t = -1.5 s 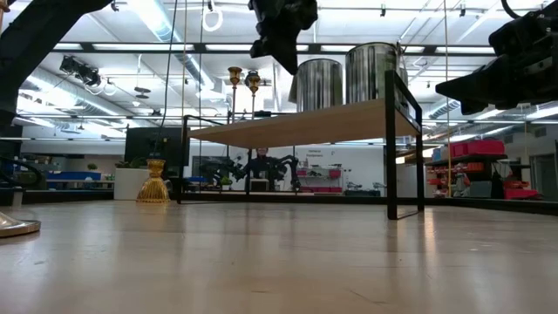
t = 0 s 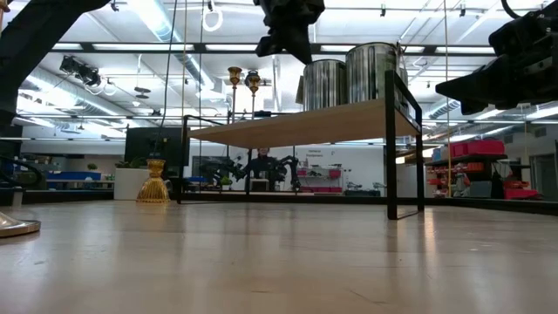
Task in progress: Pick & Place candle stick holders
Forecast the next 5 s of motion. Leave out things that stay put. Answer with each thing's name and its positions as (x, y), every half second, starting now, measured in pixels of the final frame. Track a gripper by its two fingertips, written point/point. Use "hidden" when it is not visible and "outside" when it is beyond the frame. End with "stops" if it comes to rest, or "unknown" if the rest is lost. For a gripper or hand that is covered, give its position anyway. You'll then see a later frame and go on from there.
shiny steel mug: (325, 89) (329, 90) (333, 91) (335, 92) (337, 92) (339, 92) stops
robot's left gripper: (307, 65)/(308, 64) (291, 80)/(291, 80) (307, 92)/(307, 92) (317, 88)/(317, 88) (318, 88)/(319, 87) (307, 93)/(307, 93) (314, 91)/(314, 91) (312, 91)/(312, 91) (301, 78)/(301, 78) (305, 71)/(306, 71) (330, 43)/(330, 43)

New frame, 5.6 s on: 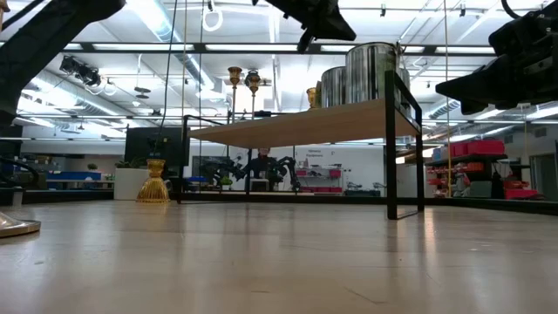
robot's left gripper: (354, 37)/(355, 36) (318, 17)/(318, 17) (306, 21)/(306, 21) (290, 34)/(290, 34) (280, 8)/(281, 7) (281, 2)/(281, 2) outside outside outside (284, 5)/(285, 4) (300, 41)/(300, 41)
robot's right gripper: (436, 89)/(436, 89) (436, 89)/(436, 89) (436, 89)/(436, 90) (433, 91)/(433, 91) (433, 63)/(433, 64) (426, 34)/(426, 34) (400, 40)/(400, 40) (386, 69)/(386, 69) (383, 68)/(383, 68) (379, 53)/(379, 53) (386, 55)/(386, 55)

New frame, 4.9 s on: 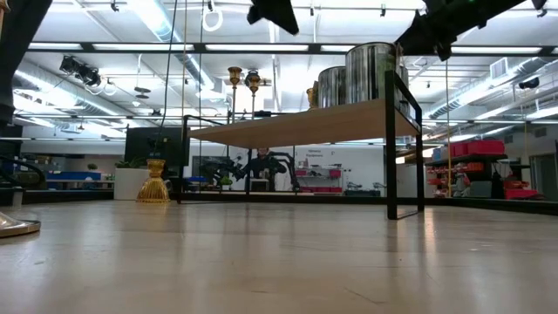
robot's left gripper: (296, 33)/(296, 33) (307, 72)/(307, 72) (318, 75)/(318, 75) (324, 72)/(324, 72) (308, 77)/(308, 77) (310, 87)/(310, 87) (318, 83)/(318, 83) (314, 78)/(314, 77) (312, 36)/(312, 36) (310, 28)/(310, 28) (312, 25)/(312, 25)
robot's right gripper: (386, 53)/(386, 54) (386, 55)/(386, 55) (386, 55)/(386, 55) (386, 54)/(386, 55) (386, 54)/(386, 55) (386, 55)/(386, 55) (386, 55)/(386, 55) (386, 53)/(386, 53) (394, 24)/(394, 24) outside (437, 15)/(437, 15)

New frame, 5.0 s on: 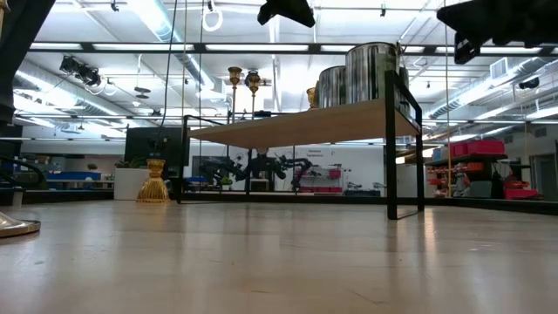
amber glass candlestick holder: (315, 106) (315, 106) (315, 106) (315, 106) (315, 106) (315, 106) (315, 106) (315, 106) (314, 107) (309, 108) (303, 109)
robot's left gripper: (312, 25)/(312, 25) (312, 24)/(312, 24) (312, 24)/(312, 24) (312, 25)/(312, 25) (306, 34)/(306, 33) (301, 40)/(301, 38) (306, 62)/(303, 59) (315, 78)/(308, 78) (316, 90)/(311, 92) (308, 95)/(303, 97) (306, 95)/(301, 98)
robot's right gripper: (437, 15)/(437, 15) (447, 40)/(447, 40) (440, 56)/(440, 56) stops

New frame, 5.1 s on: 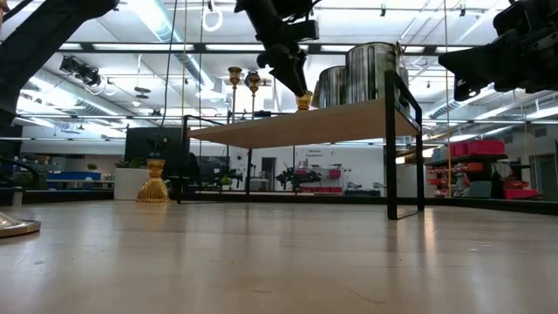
robot's left gripper: (306, 94)/(301, 96) (297, 68)/(295, 70) (276, 54)/(272, 50) (274, 48)/(269, 40) (235, 56)/(229, 46) (193, 41)/(181, 27) (169, 18)/(150, 2) (172, 61)/(167, 53) (160, 82)/(163, 80) (160, 95)/(163, 92) (152, 134)/(152, 133)

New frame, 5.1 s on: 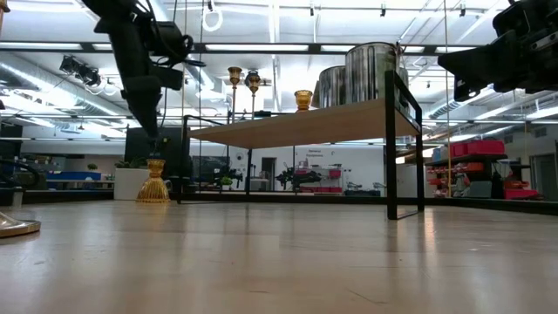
amber glass candlestick holder: (154, 182) (154, 182) (154, 182) (146, 182) (146, 182) (146, 182) (136, 178) (123, 170) (129, 144) (159, 103) (202, 69)
robot's left gripper: (154, 135)/(155, 135) (156, 134)/(158, 136) (151, 156)/(153, 160) (148, 168)/(150, 172) (149, 169)/(150, 171) (148, 169)/(148, 171) (142, 166)/(142, 167) (127, 154)/(127, 154) (126, 132)/(126, 132) (156, 77)/(156, 75) (193, 48)/(192, 46)

